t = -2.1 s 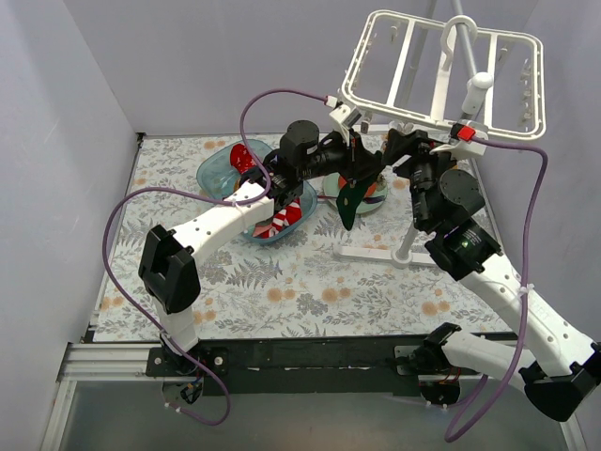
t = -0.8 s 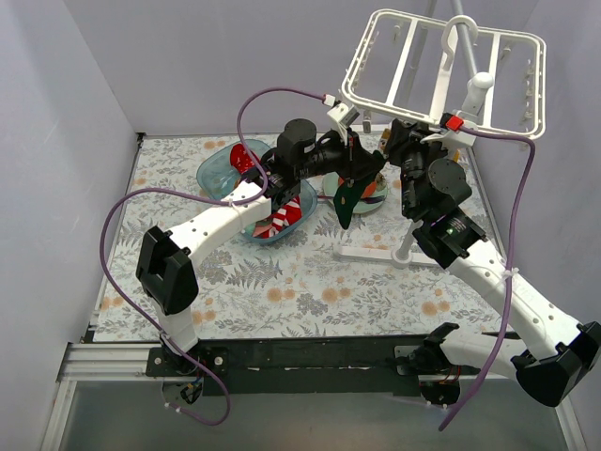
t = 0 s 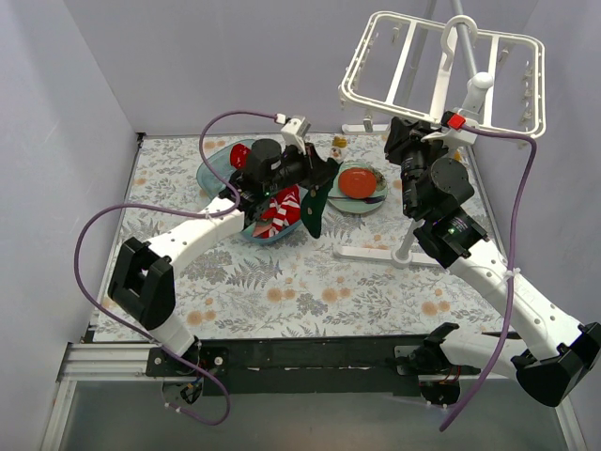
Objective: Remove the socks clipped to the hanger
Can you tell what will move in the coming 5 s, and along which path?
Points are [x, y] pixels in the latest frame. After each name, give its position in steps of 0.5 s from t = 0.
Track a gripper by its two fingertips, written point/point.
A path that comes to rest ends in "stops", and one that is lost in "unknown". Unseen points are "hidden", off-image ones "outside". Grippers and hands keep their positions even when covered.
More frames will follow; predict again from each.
dark green sock: [319, 192] [271, 181] stops
orange sock: [454, 161] [454, 161] [455, 161] [454, 161] hidden hidden hidden [405, 174] [398, 175] [389, 175] [388, 174]
white clip hanger: [445, 73] [446, 73] [446, 74] [444, 73] [435, 74] [422, 72] [414, 69] [409, 68] [405, 68] stops
robot's left gripper: [335, 168]/[337, 169] [273, 157]/[275, 156] [257, 176]/[264, 171] [246, 162]/[268, 149] [241, 141]/[263, 130] [257, 141]/[276, 138] [312, 160]/[324, 172] [341, 165]/[350, 183] [368, 174]/[381, 194] [380, 167]/[397, 186] [382, 162]/[395, 174]
robot's right gripper: [397, 117]/[404, 119] [397, 119]/[403, 120] [401, 118]/[407, 120] [393, 120]/[399, 122] [383, 119]/[389, 121] [372, 117]/[377, 119] [365, 111]/[370, 113] [365, 111]/[369, 113] [359, 111]/[363, 113] stops

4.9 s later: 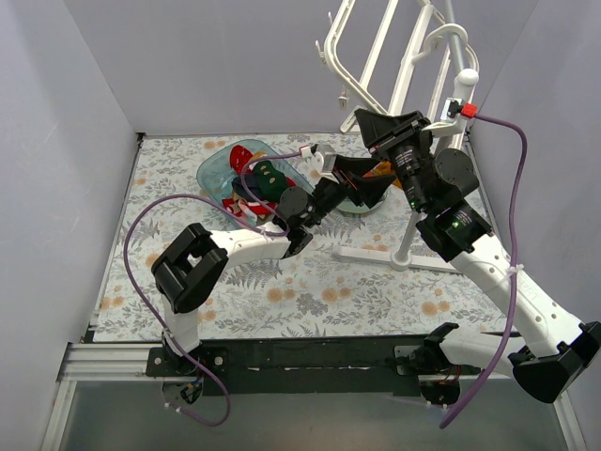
orange sock: [388, 174] [388, 175] [383, 172] [376, 170] [369, 144] [360, 140] [357, 137] [355, 133] [352, 134] stops
white clip hanger: [402, 68] [403, 68] [418, 69] [445, 69] [415, 62] [439, 67] [431, 64] [435, 68] [448, 69] [443, 65] [432, 66]
white and grey stand: [431, 160] [432, 160] [433, 161] [434, 161] [433, 162] [433, 162] [433, 162] [437, 162] [433, 160] [427, 156] [419, 157]
robot's left gripper: [380, 160]/[395, 174] [385, 164]/[390, 169] [381, 158]/[383, 160] [382, 162]/[383, 164] [363, 141]/[363, 142] [354, 138]/[354, 139] [350, 130]/[350, 130] stops
robot's right gripper: [358, 111]/[362, 113] [358, 111]/[362, 113] [361, 116]/[367, 119] [352, 126]/[370, 130] [363, 149]/[387, 146] [362, 184]/[388, 179] [369, 157]/[395, 157] [366, 132]/[389, 135] [370, 114]/[388, 118] [365, 109]/[381, 114] [353, 116]/[371, 119]

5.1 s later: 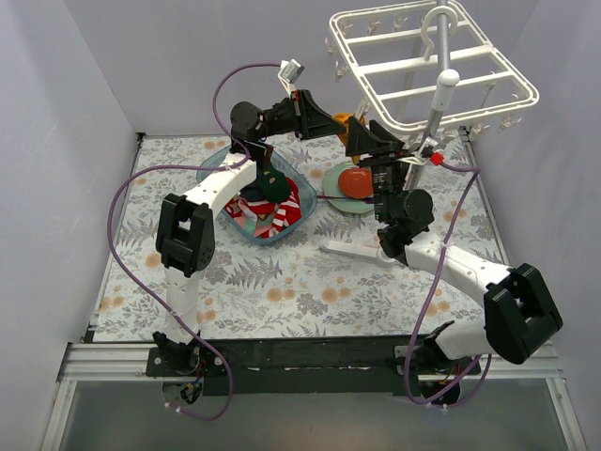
orange sock: [350, 133] [350, 135] [352, 139] [355, 145] [355, 145] [355, 144] [356, 141] [358, 137] stops
white clip hanger: [431, 67] [436, 65] [439, 64] [439, 64] [438, 63] [439, 64] [444, 69] stops
white and grey stand: [418, 157] [418, 157] [418, 156] [417, 155] [416, 154] [417, 155] [423, 161] [429, 167] stops
robot's left gripper: [347, 128]/[346, 128] [346, 131]/[346, 131] [346, 137]/[346, 137] [351, 144]/[351, 144] [352, 144]/[352, 144] [352, 144]/[352, 144] [353, 140]/[353, 139] stops
robot's right gripper: [353, 116]/[372, 119] [356, 116]/[378, 122] [358, 111]/[377, 117] [360, 109]/[376, 114] [360, 107]/[374, 112] [362, 109]/[375, 114] [362, 124]/[380, 126] [355, 145]/[382, 142] [340, 161]/[368, 152] [336, 150]/[362, 145] [352, 136]/[372, 140]

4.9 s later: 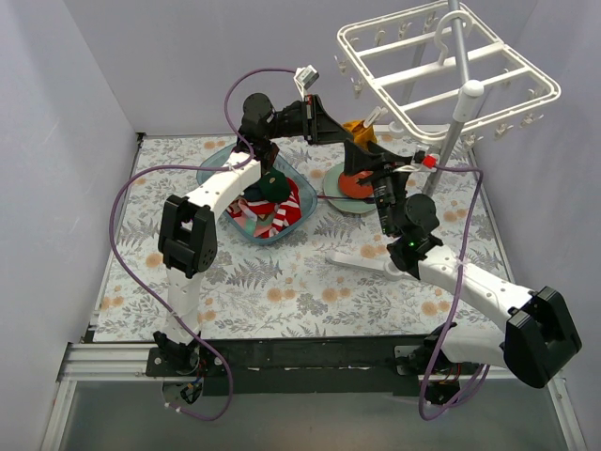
orange sock: [360, 135] [360, 135] [358, 137] [358, 139] [357, 140] [357, 140] [361, 144] [362, 147] [367, 154] [371, 155] [371, 157]
white clip hanger: [446, 70] [459, 70] [465, 71] [458, 71] [457, 72] [458, 72] [450, 72] [456, 76] [459, 72] [446, 70] [449, 70]
robot's left gripper: [354, 137]/[354, 137] [354, 136]/[354, 136] [354, 135]/[354, 135] [354, 135]/[354, 135] [354, 135]/[354, 135] [354, 136]/[354, 136] [354, 141]/[354, 141] [356, 144]/[356, 144] [363, 150]/[364, 150] stops
robot's right gripper: [349, 138]/[370, 141] [359, 130]/[377, 135] [368, 122]/[387, 131] [370, 116]/[389, 127] [366, 114]/[385, 125] [364, 128]/[386, 138] [347, 152]/[380, 152] [374, 138]/[406, 137] [383, 121]/[409, 128] [383, 112]/[407, 121] [385, 108]/[402, 114]

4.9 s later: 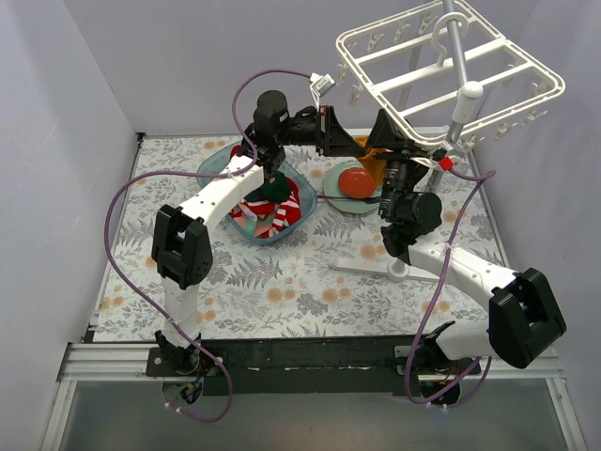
orange sock: [371, 157] [371, 156] [370, 156] [369, 155] [369, 155] [370, 155] [370, 155] [361, 146] [356, 142] stops
white clip hanger: [449, 70] [449, 71] [447, 70] [456, 71] [455, 71] [455, 71] [458, 72] [461, 73] [460, 74] [456, 74] [454, 74]
robot's left gripper: [366, 153]/[366, 153] [366, 152]/[366, 152] [366, 152]/[366, 152] [367, 152]/[367, 152] [367, 153]/[367, 153] [368, 154]/[368, 154] [368, 154]/[368, 154] [355, 147]/[356, 147] [350, 141]/[351, 141] [349, 143]/[350, 143] [349, 130]/[351, 130]
robot's right gripper: [385, 108]/[404, 115] [379, 111]/[400, 117] [378, 111]/[398, 115] [371, 112]/[390, 116] [375, 114]/[393, 118] [375, 111]/[393, 116] [378, 109]/[395, 114] [380, 111]/[396, 116] [378, 113]/[394, 118] [370, 130]/[391, 133] [355, 173]/[379, 166]

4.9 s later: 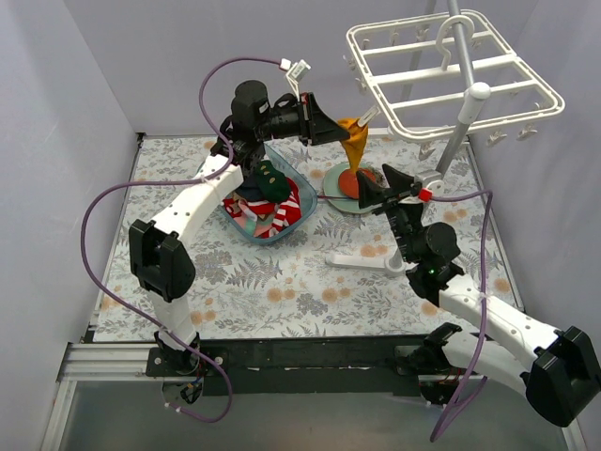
orange sock: [353, 140] [352, 134] [350, 128] [351, 127] [357, 131] [361, 134] [361, 135] [365, 137] [368, 139] [367, 138] [361, 148]
white clip hanger: [454, 74] [454, 73] [455, 71] [463, 73] [462, 71] [463, 69] [465, 69] [465, 68] [466, 67] [469, 67] [473, 67]
white and grey stand: [435, 166] [441, 165] [448, 163] [452, 162] [455, 161] [457, 160] stops
robot's left gripper: [349, 133]/[350, 134] [347, 123]/[349, 124] [342, 118]/[344, 118] [346, 122]/[347, 122] [350, 129]/[352, 129] [357, 134]/[358, 134] [358, 133]/[359, 134] [362, 136]/[363, 137] stops
robot's right gripper: [358, 170]/[382, 164] [324, 189]/[348, 180] [340, 170]/[362, 169] [359, 164]/[377, 161] [370, 135]/[385, 135] [373, 119]/[388, 122] [373, 118]/[387, 121] [376, 113]/[390, 117] [380, 106]/[394, 112] [384, 103]/[396, 109] [388, 103]/[390, 104]

